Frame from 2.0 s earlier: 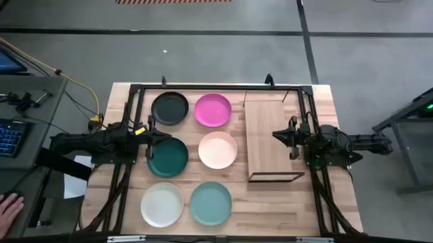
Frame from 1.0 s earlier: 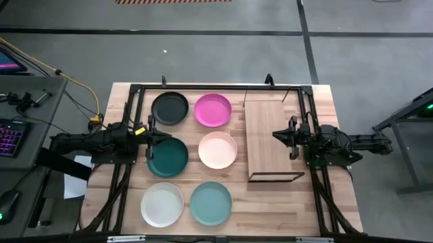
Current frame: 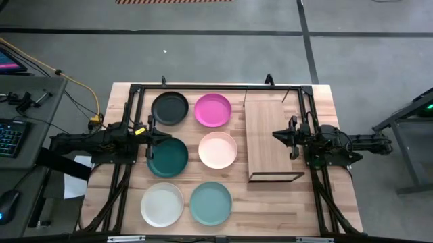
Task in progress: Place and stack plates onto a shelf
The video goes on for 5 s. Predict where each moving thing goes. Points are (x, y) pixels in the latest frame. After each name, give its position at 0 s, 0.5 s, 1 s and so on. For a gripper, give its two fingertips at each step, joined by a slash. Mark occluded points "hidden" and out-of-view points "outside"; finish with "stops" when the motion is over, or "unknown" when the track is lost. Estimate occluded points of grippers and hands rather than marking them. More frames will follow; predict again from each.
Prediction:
robot's right gripper: (273, 135)/(273, 134) (273, 135)/(273, 134) (307, 100)/(306, 100) (260, 98)/(260, 98) (221, 122)/(224, 120) (224, 143)/(229, 138) (223, 137)/(228, 132) (227, 133)/(232, 127) (228, 135)/(230, 132) (223, 136)/(223, 136) (228, 135)/(228, 135)

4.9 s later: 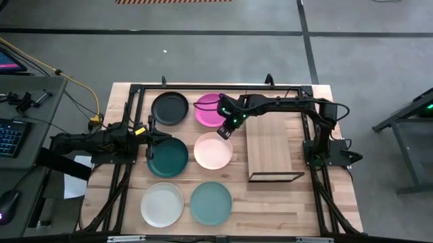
pale pink plate: (213, 151) (213, 151) (214, 151) (214, 150) (228, 142) (253, 126) (263, 116) stops
robot's left gripper: (172, 136)/(172, 136) (172, 136)/(172, 136) (172, 136)/(172, 136) (172, 136)/(172, 136) (172, 136)/(172, 136) (172, 136)/(172, 136) (172, 136)/(172, 136) (172, 136)/(172, 136) (172, 136)/(172, 136) (171, 135)/(171, 135) (164, 126)/(164, 126)
robot's right gripper: (225, 132)/(225, 132) (227, 145)/(231, 141) (226, 146)/(229, 143) (225, 139)/(225, 139) (232, 131)/(232, 131) (269, 114)/(269, 114) (281, 115)/(281, 115) (282, 115)/(282, 115) (280, 108)/(286, 108) (255, 101)/(258, 101) (237, 114)/(239, 114)

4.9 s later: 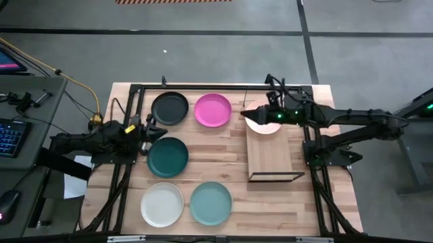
dark teal plate: (167, 157) (167, 157) (167, 157) (167, 157) (168, 157) (169, 155) (170, 153) (171, 153) (171, 153) (178, 146) (212, 132)
robot's left gripper: (167, 131)/(167, 131) (168, 121)/(168, 123) (173, 149)/(175, 153) (159, 176)/(163, 178) (157, 176)/(158, 182) (157, 174)/(156, 180) (158, 172)/(157, 178) (161, 168)/(160, 174) (162, 169)/(161, 173) (167, 167)/(167, 167) (201, 147)/(201, 147)
robot's right gripper: (241, 113)/(242, 113) (229, 115)/(230, 114) (232, 122)/(233, 119) (235, 127)/(237, 124) (236, 124)/(238, 120) (236, 124)/(238, 120) (236, 123)/(238, 120) (236, 123)/(238, 120) (236, 123)/(238, 120) (235, 122)/(238, 119) (240, 108)/(240, 104)

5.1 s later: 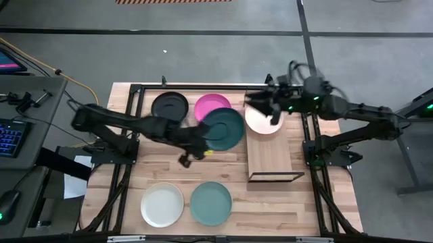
dark teal plate: (222, 129) (256, 148) (265, 158) stops
robot's left gripper: (209, 147)/(209, 147) (238, 161)/(238, 161) (244, 170)/(244, 170) (250, 166)/(248, 167) (239, 144)/(236, 148) (208, 132)/(208, 136) (175, 107)/(175, 111) (173, 106)/(173, 109) (179, 132)/(178, 135) (166, 181)/(165, 184) (168, 179)/(166, 185)
robot's right gripper: (246, 100)/(246, 95) (256, 88)/(257, 83) (252, 93)/(254, 88) (252, 93)/(254, 88) (252, 94)/(254, 88) (253, 103)/(256, 98) (246, 112)/(249, 107) (244, 108)/(247, 103) (238, 113)/(241, 109) stops

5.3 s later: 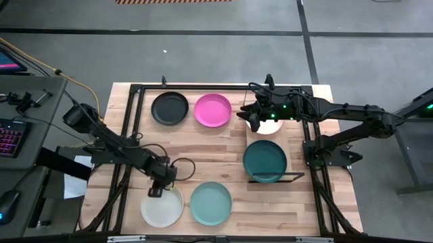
white plate: (162, 205) (176, 184) (198, 151) (229, 124) (255, 117) (264, 118) stops
robot's left gripper: (167, 180)/(165, 186) (164, 185)/(164, 185) (174, 150)/(174, 150) (216, 114)/(216, 114) (246, 110)/(246, 110) (246, 114)/(246, 114) (245, 111)/(247, 111) (248, 102)/(251, 103) (232, 94)/(234, 96) (191, 105)/(191, 108) (187, 114)/(187, 117)
robot's right gripper: (237, 114)/(240, 110) (238, 116)/(241, 111) (245, 115)/(247, 110) (262, 101)/(265, 97) (263, 97)/(267, 93) (263, 98)/(267, 94) (262, 99)/(266, 95) (257, 104)/(262, 99) (268, 125)/(272, 121) (245, 132)/(248, 129) (243, 122)/(245, 118)

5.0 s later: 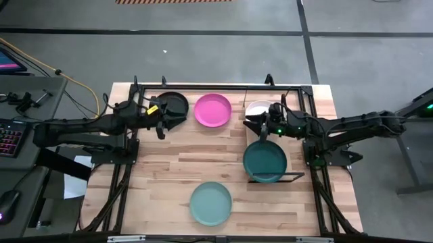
light teal plate: (210, 203) (210, 203) (210, 203) (210, 203) (208, 200) (203, 172) (214, 132) (250, 126) (263, 123) (268, 121) (265, 117)
robot's left gripper: (187, 114)/(187, 117) (192, 159)/(192, 161) (194, 178)/(196, 180) (199, 184)/(202, 186) (200, 185)/(202, 187) (188, 156)/(188, 157) (187, 121)/(187, 121) (232, 116)/(232, 116) (252, 110)/(252, 110) (251, 113)/(251, 113) (248, 109)/(249, 109)
robot's right gripper: (243, 122)/(245, 118) (243, 121)/(245, 118) (244, 125)/(247, 121) (245, 127)/(248, 123) (246, 128)/(249, 124) (245, 130)/(248, 126) (246, 110)/(248, 105) (249, 102)/(251, 97) stops

